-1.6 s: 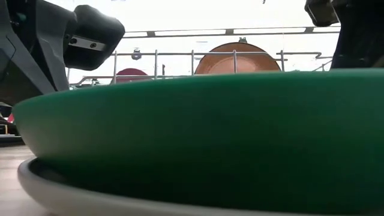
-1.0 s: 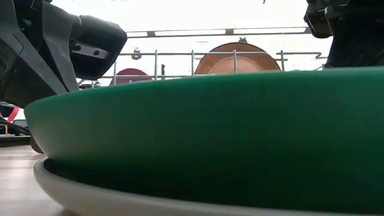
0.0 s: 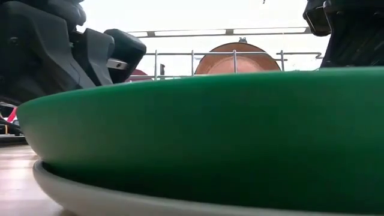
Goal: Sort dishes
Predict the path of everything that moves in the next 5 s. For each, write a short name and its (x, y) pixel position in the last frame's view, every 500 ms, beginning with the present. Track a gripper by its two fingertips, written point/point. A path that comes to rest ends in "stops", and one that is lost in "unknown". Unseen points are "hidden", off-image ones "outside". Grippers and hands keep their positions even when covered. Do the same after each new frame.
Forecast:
blue patterned plate: hidden hidden (267, 69) (247, 51) (236, 35) (238, 20) (241, 6) (244, 10) (247, 26) (250, 43) (249, 57)
deep green plate: (251, 139) (245, 140) (241, 140) stops
grey plate: (246, 196) (241, 196) stops
left gripper: (123, 135)/(133, 129) (131, 135)/(142, 129) (128, 96)/(136, 92) outside outside outside outside outside outside outside outside
right gripper: (300, 114)/(324, 126) (286, 80)/(302, 89) (275, 45)/(285, 52) (270, 17)/(279, 22) (268, 1)/(276, 5) outside outside outside outside (264, 21)/(267, 24) (260, 37)/(264, 39)

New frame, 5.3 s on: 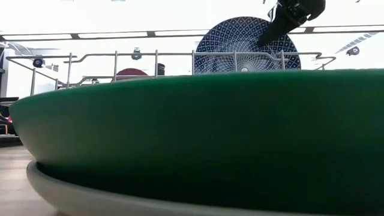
blue patterned plate: (248, 66) (245, 71) (243, 75) (244, 80) stops
deep green plate: (241, 140) (241, 140) (241, 140) (241, 140) (241, 140) (241, 140) (241, 140) (241, 140) (241, 140) (241, 140) (254, 135)
grey plate: (238, 197) (238, 197) (238, 197) (238, 197) (238, 197) (238, 197) (238, 197) (238, 197) (238, 197) (238, 197) (247, 194)
left gripper: outside outside outside outside outside outside outside outside (81, 65)/(86, 58) (90, 105)/(99, 99) (103, 128)/(112, 123)
right gripper: (257, 46)/(261, 47) (254, 50)/(257, 52) (252, 51)/(256, 53) (256, 50)/(263, 51) (273, 42)/(277, 41) (317, 42)/(317, 37) outside outside outside (351, 83)/(379, 89) (328, 101)/(368, 110)

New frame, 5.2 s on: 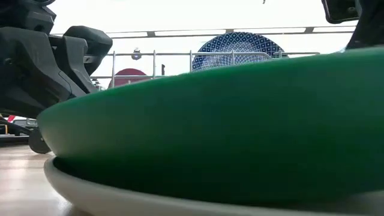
white plate: hidden hidden hidden hidden (214, 97) (192, 71) hidden hidden hidden hidden hidden
deep green plate: (263, 131) (270, 142) (263, 134) (228, 146) (210, 166) (227, 142) (234, 132) stops
grey plate: (253, 192) (256, 192) (253, 193) (223, 201) (214, 215) (220, 215) stops
left gripper: (109, 130)/(118, 125) (119, 126)/(128, 121) (117, 131)/(126, 126) (123, 126)/(133, 121) (120, 83)/(127, 75) outside outside outside outside outside outside
right gripper: (324, 105)/(363, 114) (315, 119)/(351, 129) (300, 117)/(330, 129) (282, 117)/(297, 125) (265, 87)/(278, 95) (248, 45)/(259, 53) outside outside outside outside outside

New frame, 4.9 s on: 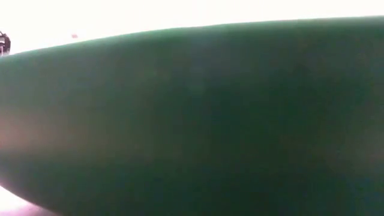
right gripper: outside outside (142, 40)/(145, 41) (139, 42)/(142, 44) (137, 48)/(141, 50) (136, 52)/(140, 54) (136, 55)/(141, 56) (140, 39)/(145, 40) (139, 40)/(146, 41) (131, 57)/(138, 58) (126, 68)/(133, 69)

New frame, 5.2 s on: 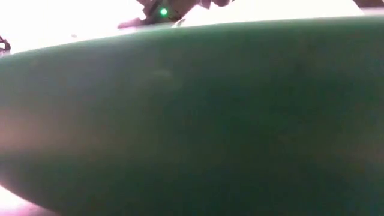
deep green plate: (234, 132) (234, 132) (234, 132) (234, 132) (234, 132) (234, 132) (234, 132) (233, 131) (229, 130) (204, 102) (192, 78)
right gripper: (125, 71)/(132, 72) outside outside outside outside outside (330, 100)/(368, 113) (307, 110)/(338, 125) (293, 109)/(313, 121) outside outside

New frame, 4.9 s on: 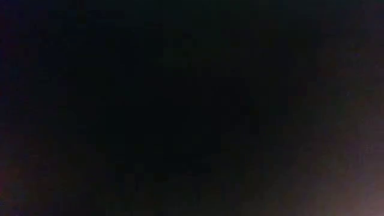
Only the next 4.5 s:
deep green plate: (192, 78) hidden hidden (156, 2) (146, 8) (133, 7) (119, 4) (117, 14) (115, 32) (115, 45)
right gripper: outside outside outside outside outside outside outside outside (158, 2)/(164, 5) (159, 12)/(165, 14)

